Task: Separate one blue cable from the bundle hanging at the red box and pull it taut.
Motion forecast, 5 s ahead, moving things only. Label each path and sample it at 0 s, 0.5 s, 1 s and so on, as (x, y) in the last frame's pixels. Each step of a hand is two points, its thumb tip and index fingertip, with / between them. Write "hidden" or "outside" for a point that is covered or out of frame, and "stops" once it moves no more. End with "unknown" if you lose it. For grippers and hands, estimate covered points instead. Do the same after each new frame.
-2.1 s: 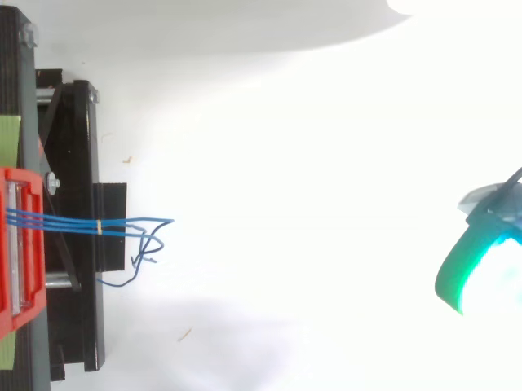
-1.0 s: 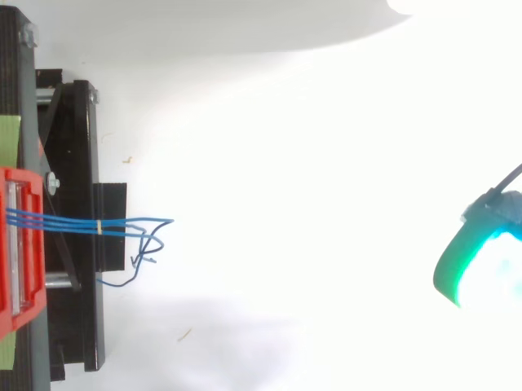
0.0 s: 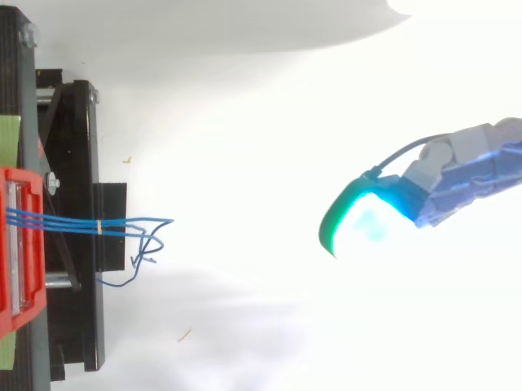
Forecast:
five-fingered robot hand: (520, 297)/(344, 253) (423, 281)/(277, 227) (323, 264)/(209, 201) (281, 247)/(179, 180) (239, 242)/(147, 175) (203, 257)/(119, 208) (166, 259)/(87, 232) (160, 263)/(82, 252) (162, 272)/(86, 272) (165, 242)/(100, 268) (174, 259)/(111, 272)

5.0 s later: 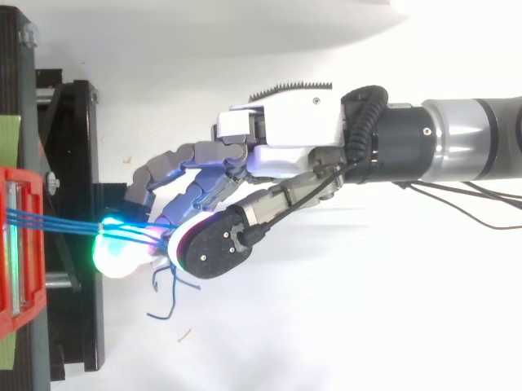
blue cable: (126, 225) (130, 215) (136, 206) (138, 200) (138, 200) (136, 206) (132, 212) stops
blue cable: (117, 232) (122, 222) (129, 213) (129, 208) (128, 208) (127, 215) (124, 225) (127, 227) (122, 230) (122, 238) (116, 242)
blue cable: (119, 239) (124, 231) (129, 222) (128, 215) (127, 215) (125, 224) (121, 236) (124, 237) (118, 239) (116, 246) (107, 249)
five-fingered robot hand: (174, 259)/(111, 272) (169, 248)/(117, 271) (167, 231)/(125, 266) (166, 229)/(136, 261) (161, 221)/(141, 260) (163, 237)/(140, 263) (171, 279)/(137, 269) (156, 234)/(146, 270) (154, 261)/(137, 270) (185, 290)/(148, 264) (181, 279)/(148, 259)

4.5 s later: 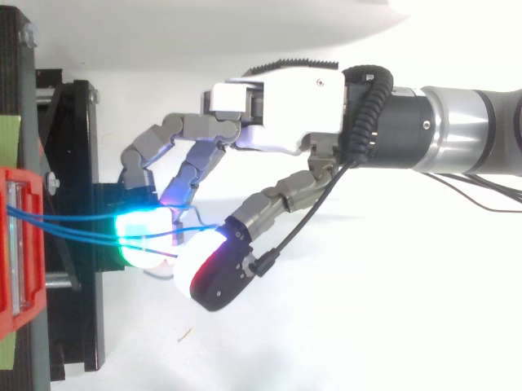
blue cable: (130, 211) (130, 210) (130, 209) (133, 207) (136, 204) (141, 193) (146, 179) (151, 165) stops
blue cable: (122, 238) (116, 242) (110, 247) (109, 248) (109, 248) (110, 247) stops
blue cable: (116, 246) (107, 249) (98, 252) (95, 250) stops
five-fingered robot hand: (185, 290)/(148, 264) (181, 279)/(148, 259) (178, 267)/(148, 254) (165, 242)/(150, 251) (168, 247)/(146, 248) (172, 241)/(146, 237) (175, 230)/(147, 226) (178, 220)/(149, 214) (176, 215)/(146, 210) (173, 208)/(141, 208) (168, 185)/(136, 204)

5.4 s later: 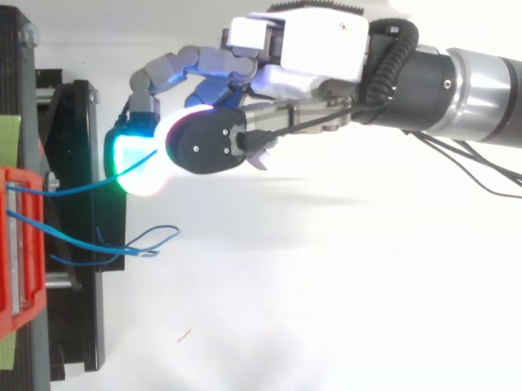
blue cable: (147, 158) (147, 163) (148, 167) (148, 171) (147, 173) (145, 177) (146, 191) (148, 175) (145, 185) (148, 195) (149, 188)
five-fingered robot hand: (162, 147)/(141, 191) (164, 162)/(144, 198) (166, 177)/(147, 204) (167, 188)/(149, 210) (160, 174)/(151, 206) (155, 168)/(152, 203) (167, 190)/(148, 207) (166, 193)/(150, 210) (157, 181)/(151, 210) (167, 200)/(151, 211) (171, 214)/(153, 213)

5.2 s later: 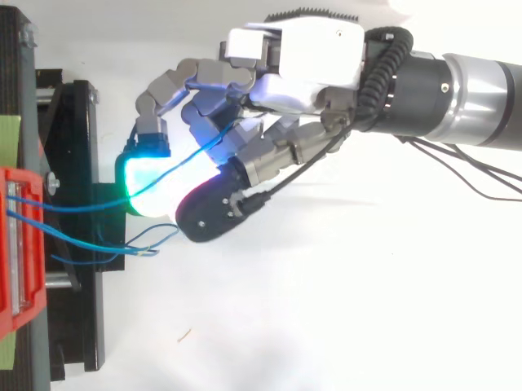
blue cable: (149, 186) (147, 181) (149, 187) (149, 182) (150, 194) (151, 209) (152, 217) (154, 222) (163, 250) (176, 297) (198, 275)
blue cable: (111, 243) (111, 243) (111, 243) (111, 243) (111, 243) (110, 243) (108, 244) (107, 244) (105, 257) (103, 286) (109, 252)
blue cable: (95, 248) (95, 248) (95, 248) (95, 248) (95, 248) (94, 248) (93, 248) (92, 249) (87, 263) (82, 298) (92, 266)
five-fingered robot hand: (173, 220)/(153, 213) (157, 170)/(156, 213) (165, 206)/(155, 213) (162, 175)/(156, 213) (159, 177)/(157, 213) (165, 206)/(157, 214) (170, 216)/(157, 214) (174, 220)/(162, 218) (191, 246)/(181, 243) (219, 296)/(208, 288) (249, 267)/(240, 263)

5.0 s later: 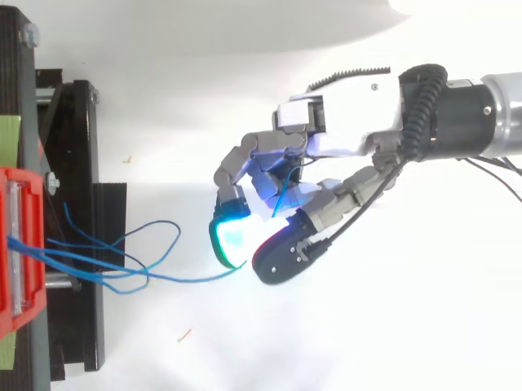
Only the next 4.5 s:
blue cable: (198, 275) (185, 243) (179, 223) stops
five-fingered robot hand: (249, 267)/(240, 263) (234, 233)/(226, 228) (223, 215)/(219, 205) stops

